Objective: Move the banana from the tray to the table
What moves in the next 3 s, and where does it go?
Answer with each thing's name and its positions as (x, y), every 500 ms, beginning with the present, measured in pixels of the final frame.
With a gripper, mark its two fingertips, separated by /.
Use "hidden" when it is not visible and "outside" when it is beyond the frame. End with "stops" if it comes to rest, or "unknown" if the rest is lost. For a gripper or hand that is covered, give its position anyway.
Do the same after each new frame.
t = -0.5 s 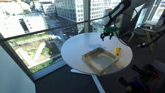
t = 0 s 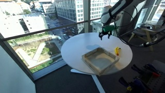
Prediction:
gripper: (108, 38)/(102, 40) (108, 37)/(102, 39) (111, 36)/(104, 38) (113, 35)/(105, 37) (114, 35)/(106, 37) stops

